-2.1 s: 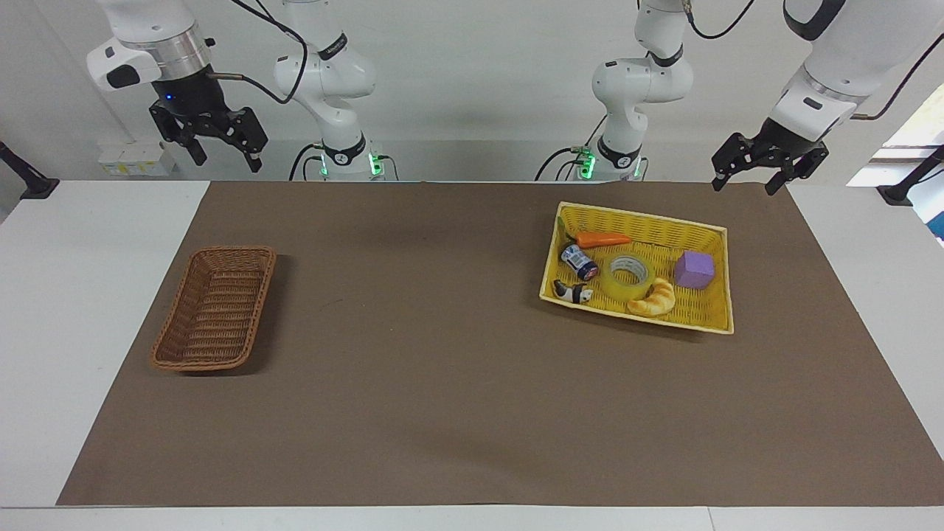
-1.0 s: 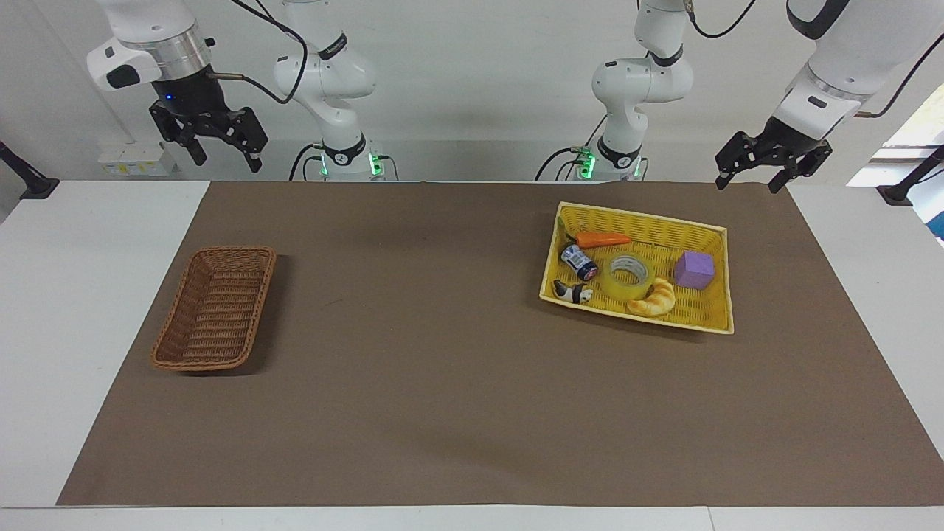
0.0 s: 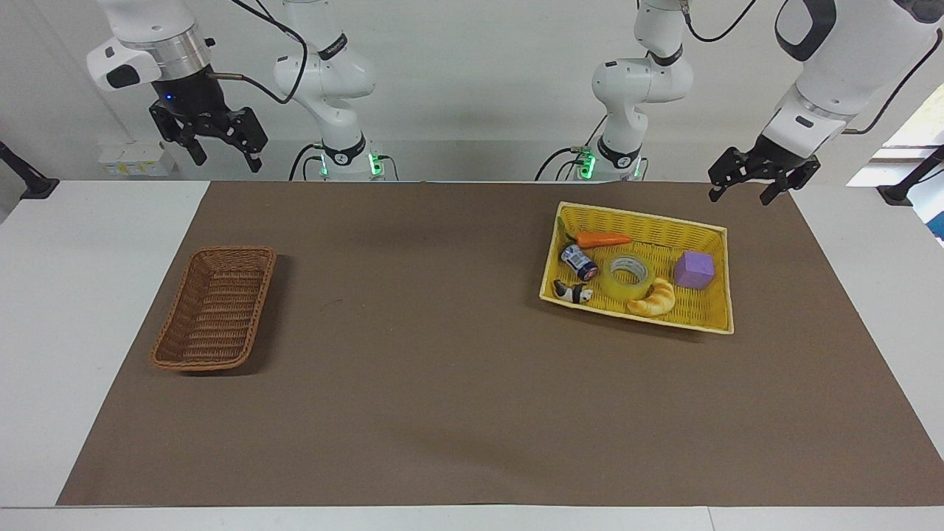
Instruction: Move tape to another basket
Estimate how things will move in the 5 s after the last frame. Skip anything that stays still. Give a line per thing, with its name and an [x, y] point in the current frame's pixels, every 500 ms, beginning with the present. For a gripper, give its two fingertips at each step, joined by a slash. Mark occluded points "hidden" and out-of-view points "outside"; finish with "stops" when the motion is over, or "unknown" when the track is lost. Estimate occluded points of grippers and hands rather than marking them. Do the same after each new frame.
yellow tape roll: [625, 277] [625, 277] [625, 277] [625, 277] [625, 276] [624, 273] [646, 246] [601, 234] [499, 205] [465, 183] [463, 182]
robot's left gripper: [711, 207]/[757, 209] [685, 236]/[728, 237] [663, 258]/[700, 258] [639, 272]/[673, 269] [632, 278]/[642, 277] [641, 269]/[649, 268] [661, 249]/[670, 248] [622, 241]/[631, 241] [514, 217]/[523, 220] [473, 198]/[481, 203] [472, 197]/[480, 202]

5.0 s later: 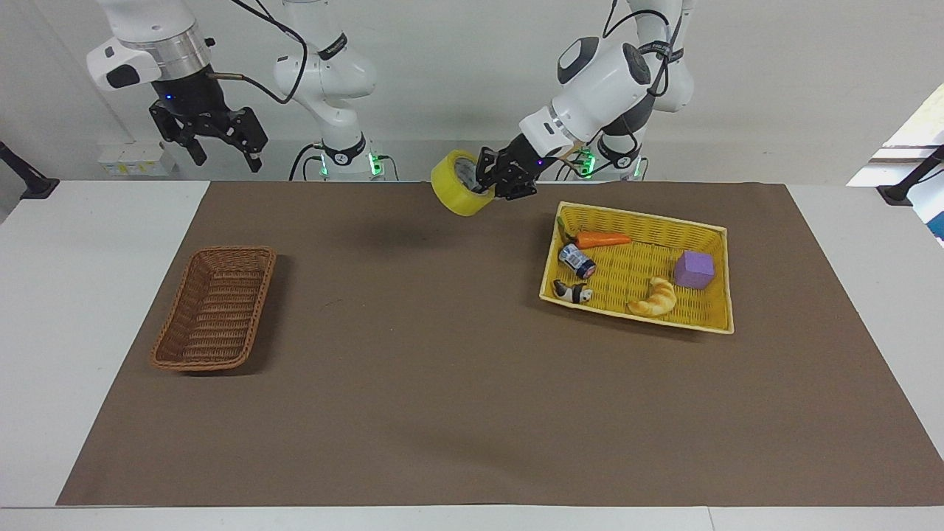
yellow tape roll: [463, 181] [462, 181] [460, 180] [459, 178] [458, 177] [449, 174] [430, 170] [427, 163] [422, 160] [339, 180] [265, 205]
robot's left gripper: [472, 197]/[480, 202] [471, 197]/[479, 202] [470, 196]/[478, 201] [467, 194]/[475, 199] [463, 190]/[471, 195] [449, 178]/[457, 184] [436, 182]/[445, 188] [432, 176]/[464, 194] [440, 158]/[471, 176] [460, 152]/[489, 171] [543, 206]/[578, 211]
robot's right gripper: [203, 161]/[256, 167] [203, 161]/[256, 167] [212, 165]/[264, 170] [301, 180]/[351, 171] [377, 181]/[420, 164] [399, 182]/[440, 164] [409, 168]/[432, 157] [413, 168]/[418, 165] [388, 169]/[388, 169] [319, 181]/[319, 181] [219, 276]/[219, 276]

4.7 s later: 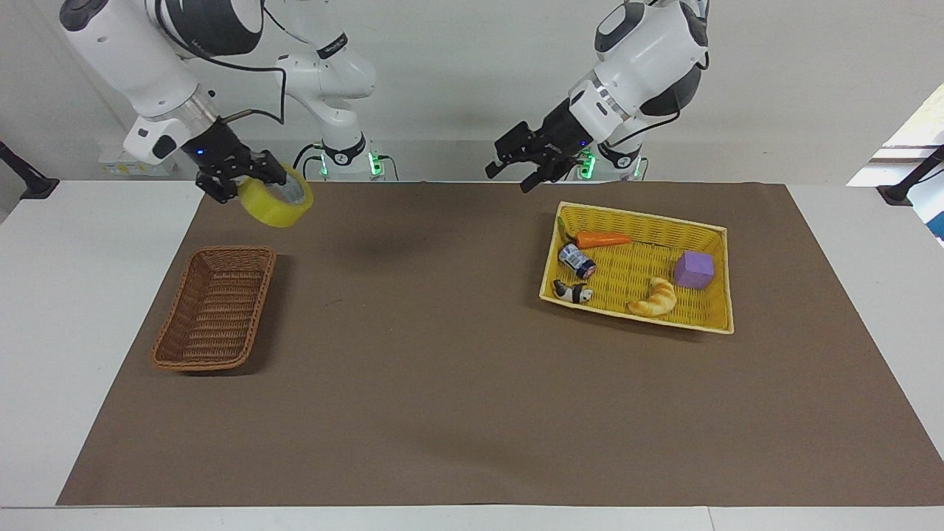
yellow tape roll: [276, 195] [256, 213] [212, 294] [211, 298] [217, 301] [221, 290] [225, 281] stops
robot's left gripper: [494, 177]/[526, 191] [584, 222]/[624, 222] [705, 238]/[750, 239] [737, 218]/[789, 219] [737, 229]/[789, 230] stops
robot's right gripper: [250, 212]/[250, 212] [208, 301]/[208, 301] [201, 295]/[201, 295] [195, 299]/[214, 293] [172, 300]/[216, 288] [147, 300]/[198, 287] [193, 253]/[246, 252] [198, 209]/[250, 214] [206, 152]/[257, 157] [211, 153]/[263, 157] [211, 148]/[263, 151]

